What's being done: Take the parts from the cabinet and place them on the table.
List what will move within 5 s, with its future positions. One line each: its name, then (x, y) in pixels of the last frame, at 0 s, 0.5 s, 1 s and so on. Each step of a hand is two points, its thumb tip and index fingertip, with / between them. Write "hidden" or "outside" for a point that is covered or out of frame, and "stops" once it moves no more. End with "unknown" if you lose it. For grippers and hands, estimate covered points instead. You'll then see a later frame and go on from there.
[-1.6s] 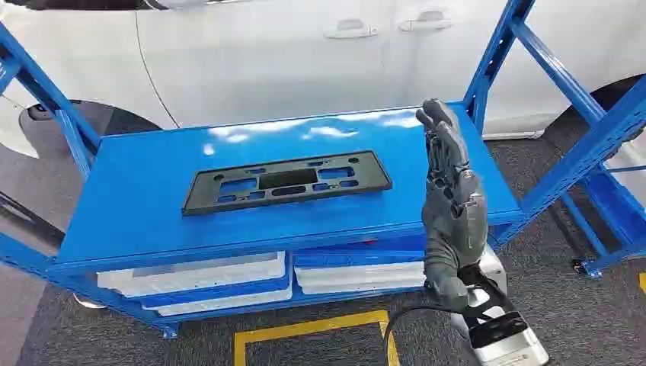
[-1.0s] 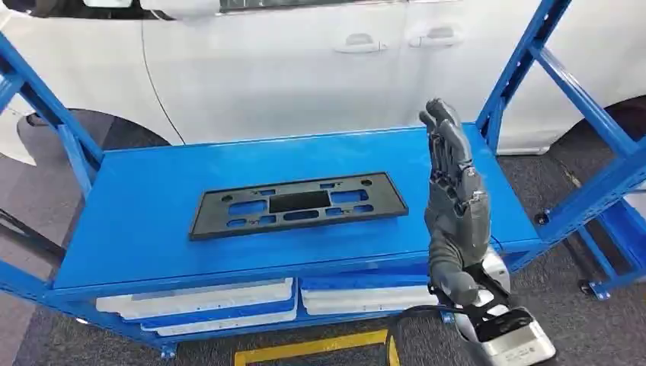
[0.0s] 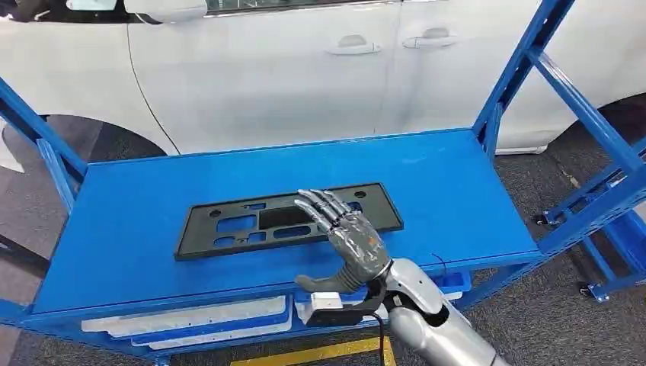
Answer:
black license plate holder: (290, 220) (287, 222) (281, 225) (268, 227) (284, 228) (293, 223) (299, 213) (289, 175) (301, 105) (362, 117) (386, 152)
right robot hand: (297, 280)/(296, 202) (278, 277)/(256, 218) (264, 270)/(231, 224) (256, 257)/(228, 215) (258, 246)/(241, 225) (265, 238)/(249, 219) (269, 226)/(254, 208) (270, 185)/(255, 168) (307, 113)/(288, 92) (393, 111)/(352, 104) (433, 150)/(373, 158)

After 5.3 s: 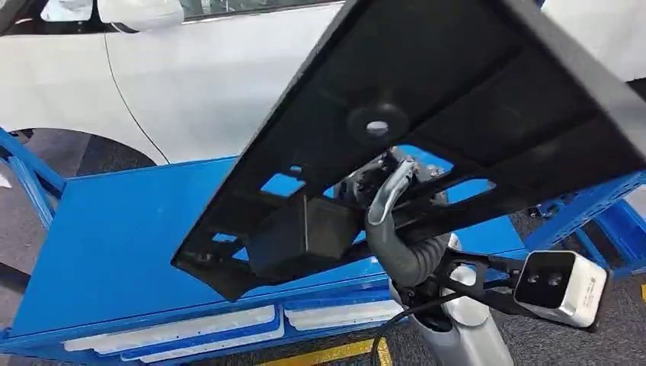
black license plate holder: (368, 170) (358, 167) (363, 116) (348, 101) (338, 106) (318, 142) (325, 147) (345, 126) (368, 172) (389, 248) (399, 241)
right robot hand: (409, 163)/(355, 182) (396, 153)/(345, 178) (412, 81)/(352, 94) (396, 58)/(333, 70) (386, 59)/(321, 72) (354, 107)/(290, 124) (360, 115)/(298, 133) (386, 91)/(322, 108) (412, 145)/(348, 167) (396, 241)/(353, 254) (416, 236)/(368, 250)

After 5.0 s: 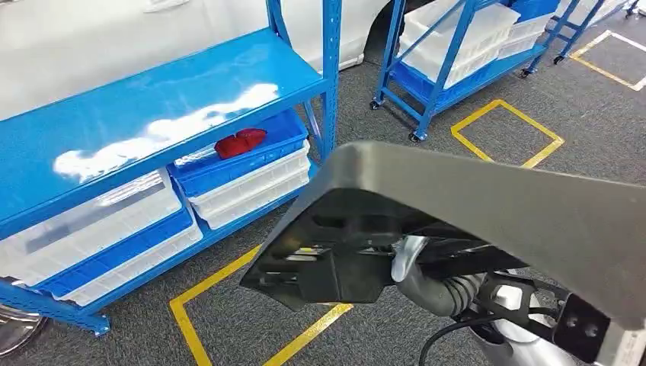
black license plate holder: (399, 241) (389, 243) (404, 202) (411, 189) (414, 180) (414, 174) (435, 189) (451, 200) (440, 221) (427, 239) (433, 234)
right robot hand: (416, 236)/(368, 250) (404, 238)/(358, 253) (449, 196)/(399, 215) (456, 181)/(402, 205) (458, 170)/(403, 196) (457, 161)/(402, 190) (481, 178)/(426, 201) (501, 194)/(445, 210) (489, 220)/(436, 231) (475, 244)/(425, 252) (484, 237)/(431, 249)

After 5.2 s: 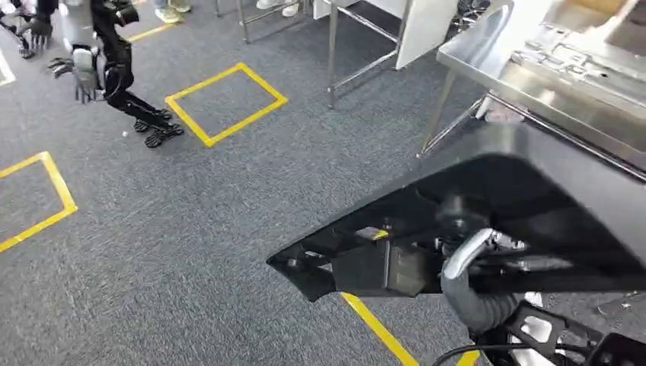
black license plate holder: (436, 231) (424, 190) (421, 187) (415, 188) (412, 185) (403, 182) (401, 179) (400, 174) (399, 175) stops
right robot hand: (490, 232)/(434, 246) (476, 185)/(417, 200) (471, 183)/(414, 199) (459, 182)/(405, 198) (455, 181)/(401, 196) (445, 177)/(393, 194) (444, 175)/(391, 191) (443, 170)/(388, 185) (441, 172)/(387, 187) (439, 171)/(385, 186) (437, 170)/(382, 184)

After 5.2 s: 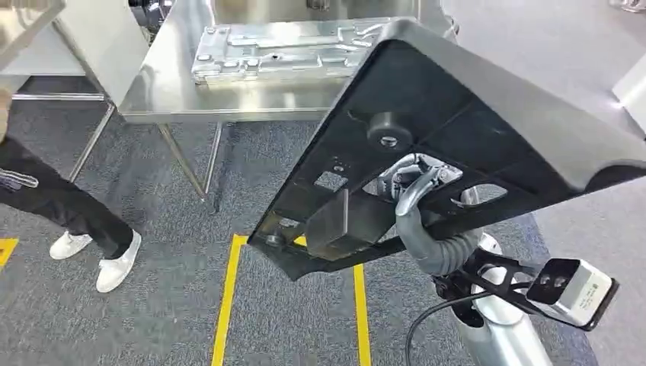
black license plate holder: (394, 173) (388, 174) (382, 175) (376, 176) (371, 176) (374, 176) (373, 178) (374, 179) (376, 178) (380, 178) (386, 177)
right robot hand: (436, 170)/(382, 184) (429, 169)/(375, 181) (420, 170)/(368, 178) (414, 170)/(361, 178) (410, 167)/(356, 177) (413, 168)/(358, 178) (410, 172)/(356, 180) (410, 174)/(356, 182) (412, 175)/(359, 182) (418, 176)/(364, 184) (425, 177)/(371, 187)

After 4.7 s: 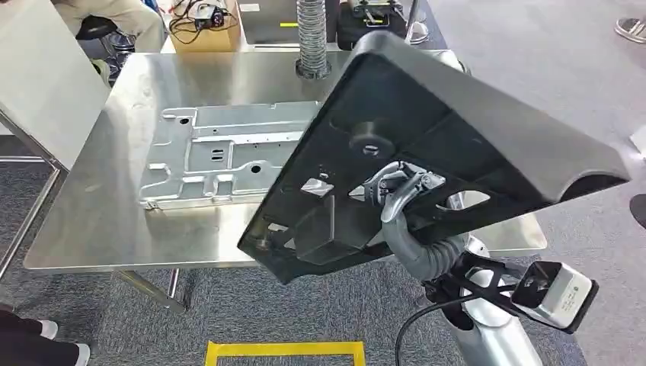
black license plate holder: (382, 178) (389, 177) (444, 187) (448, 103) (389, 111) (343, 158) (348, 178) (340, 182) (341, 178) (345, 174) (356, 149)
right robot hand: (421, 176)/(367, 186) (427, 177)/(373, 188) (429, 197)/(399, 167) (442, 118)/(420, 82) (369, 124)/(351, 94) (316, 169)/(297, 148) (315, 193)/(294, 167) (309, 188)/(285, 135) (389, 213)/(406, 131) (492, 248)/(560, 138) (508, 271)/(549, 197)

